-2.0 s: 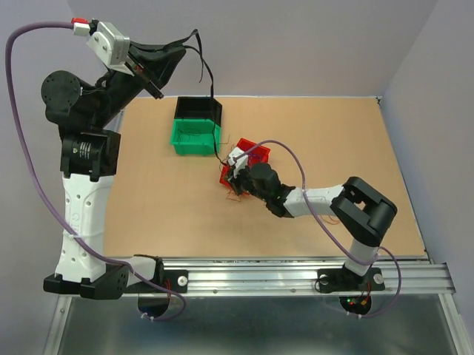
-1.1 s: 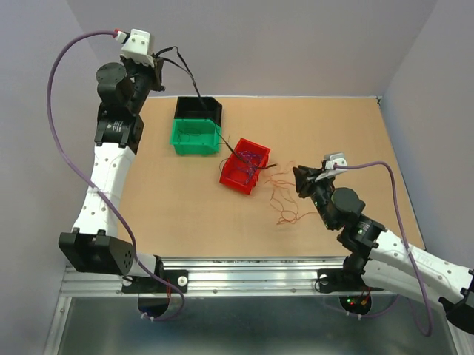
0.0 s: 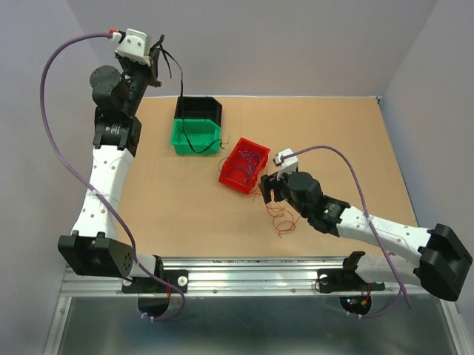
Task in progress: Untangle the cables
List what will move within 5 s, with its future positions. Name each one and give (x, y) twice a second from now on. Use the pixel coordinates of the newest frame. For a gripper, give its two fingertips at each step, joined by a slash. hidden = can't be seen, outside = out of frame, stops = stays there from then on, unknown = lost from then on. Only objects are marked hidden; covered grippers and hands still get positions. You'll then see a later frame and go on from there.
black flat cable: (182, 109) (174, 90) (184, 100) (195, 109) (195, 117) (201, 125) (204, 130) (204, 133) (203, 135) stops
robot's left gripper: (157, 49)/(157, 49) (161, 52)/(161, 52) (174, 81)/(174, 81) (165, 74)/(165, 74) (165, 75)/(165, 75) (175, 105)/(175, 105) (187, 123)/(187, 123) (186, 124)/(186, 124) (187, 142)/(187, 142) (184, 132)/(188, 140) (182, 115)/(190, 128)
robot's right gripper: (259, 182)/(276, 174) (262, 176)/(280, 168) (263, 176)/(281, 167) (263, 177)/(281, 168) (264, 177)/(282, 168) (264, 177)/(281, 169) (263, 178)/(281, 169) (263, 178)/(281, 169) (263, 178)/(281, 169) (262, 179)/(280, 171) (265, 190)/(285, 183)

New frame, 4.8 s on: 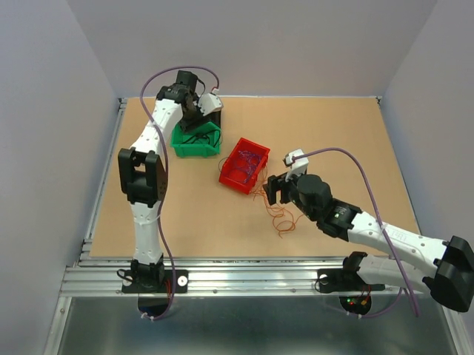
long orange wire: (275, 207) (275, 207) (276, 211) (280, 204) (282, 198) (280, 199) (276, 204) (273, 208) (267, 208) (251, 199) (235, 192)
short orange wire: (318, 209) (318, 209) (321, 215) (315, 215) (310, 214) (309, 214) (305, 216) (303, 217) (300, 215) (290, 215) (278, 217)
robot's left gripper: (182, 119)/(188, 132) (226, 143)/(232, 159) (216, 137)/(230, 154) (224, 143)/(236, 161) (238, 160)/(245, 182) (264, 173)/(267, 193) (272, 183)/(272, 205) (272, 195)/(272, 206) (270, 195)/(270, 204) (257, 183)/(257, 183) (241, 174)/(241, 174)
robot's right gripper: (263, 184)/(282, 175) (266, 198)/(286, 191) (259, 206)/(273, 200) (271, 195)/(271, 195) (279, 190)/(279, 190) (270, 193)/(270, 193) (262, 195)/(262, 195) (254, 195)/(254, 195) (263, 198)/(268, 191) (271, 194)/(288, 186) (252, 209)/(267, 197)

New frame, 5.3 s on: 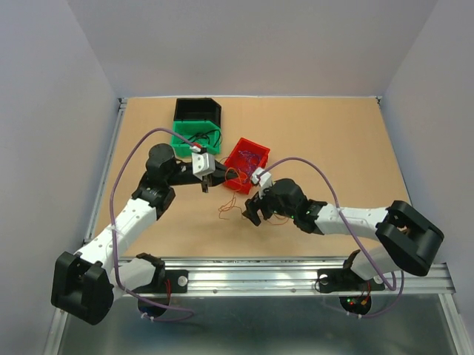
black flat cable: (202, 138) (202, 138) (202, 138) (202, 138) (202, 138) (202, 138) (202, 141) (200, 151) (199, 163) (199, 167) (199, 167)
long orange wire: (233, 195) (231, 193) (216, 142) (190, 77) (193, 85) (196, 101) (198, 113) (197, 128) (195, 139) (194, 141) (192, 144)
short orange wire: (273, 216) (273, 215) (275, 212) (277, 203) stops
green bin: (196, 138) (196, 138) (196, 138) (196, 138) (196, 138) (196, 138) (196, 141) (195, 152) (194, 165) (193, 168) (193, 169)
black bin: (198, 112) (198, 112) (198, 112) (198, 112) (198, 112) (198, 112) (197, 115) (196, 125) (195, 136) stops
robot's left gripper: (239, 173)/(239, 173) (236, 171)/(236, 171) (221, 134)/(221, 134) (189, 55)/(189, 55) (195, 64)/(195, 64) (202, 89)/(202, 89) (201, 109)/(201, 109) (207, 133)/(207, 133) (199, 141)/(199, 145) (194, 139)/(195, 148) (195, 138)/(195, 141)
robot's right gripper: (241, 213)/(252, 199) (235, 215)/(243, 199) (238, 203)/(238, 203) (259, 187)/(259, 187) (273, 186)/(273, 186) stops

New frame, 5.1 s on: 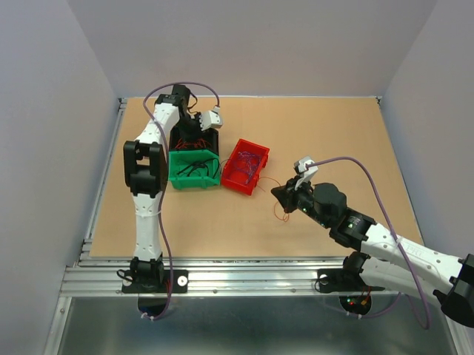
short orange wire: (277, 200) (277, 200) (276, 197) (265, 188) (258, 183) (258, 183) (258, 183) (257, 184) (261, 184) (261, 180) (248, 168)
robot's left gripper: (195, 141)/(196, 143) (197, 128)/(200, 139) (214, 124)/(220, 144) (257, 161)/(259, 182) (263, 178)/(263, 188) (263, 175)/(262, 191) (262, 176)/(262, 191) (264, 181)/(264, 187) (263, 179)/(263, 179) (253, 170)/(253, 170) (238, 153)/(238, 153)
robot's right gripper: (271, 189)/(271, 189) (272, 188)/(272, 188) (272, 179)/(272, 179) (258, 168)/(258, 168) (255, 160)/(255, 160) (256, 165)/(256, 165) (257, 165)/(257, 165) (255, 166)/(255, 166) (265, 174)/(265, 174) (281, 172)/(283, 172) (300, 167)/(303, 168)

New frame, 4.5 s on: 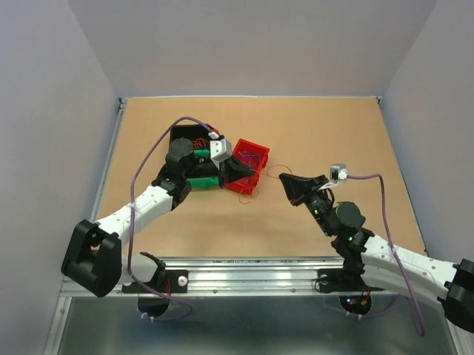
short orange wire: (261, 181) (249, 169) (236, 155) (222, 137) (209, 130) (197, 136) stops
robot's left gripper: (255, 172)/(255, 172) (238, 153)/(238, 153) (228, 141)/(228, 141) (220, 111)/(220, 111) (198, 116)/(198, 116) (183, 131)/(183, 131) (189, 147)/(189, 147) (188, 140)/(190, 144) (188, 124)/(193, 135) (182, 108)/(193, 128) (168, 108)/(188, 127)
robot's right gripper: (281, 173)/(282, 172) (300, 167)/(302, 167) (298, 175)/(308, 175) (294, 177)/(305, 176) (297, 175)/(308, 174) (296, 176)/(306, 175) (295, 177)/(305, 176) (294, 177)/(304, 176) (299, 177)/(309, 176) (300, 177)/(310, 176) (295, 178)/(318, 175)

